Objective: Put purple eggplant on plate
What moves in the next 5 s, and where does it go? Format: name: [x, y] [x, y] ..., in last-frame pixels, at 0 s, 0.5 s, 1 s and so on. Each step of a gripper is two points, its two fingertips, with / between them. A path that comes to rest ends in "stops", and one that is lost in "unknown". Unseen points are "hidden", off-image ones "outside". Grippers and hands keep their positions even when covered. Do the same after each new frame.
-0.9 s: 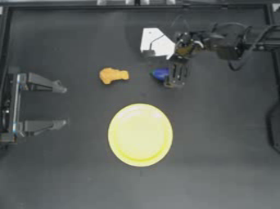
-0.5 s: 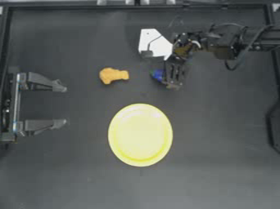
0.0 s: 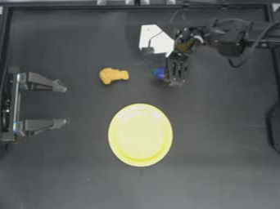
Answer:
purple eggplant: [164, 74] [154, 99] [144, 124] [139, 133] stops
right gripper: [166, 69]/[164, 80] [156, 93]/[155, 105] [146, 117]/[146, 130] [141, 127]/[142, 139] [140, 125]/[142, 140] [142, 119]/[143, 138] [144, 111]/[145, 134] [146, 102]/[147, 130] [158, 96]/[159, 124] [172, 89]/[173, 119] [186, 86]/[187, 115]

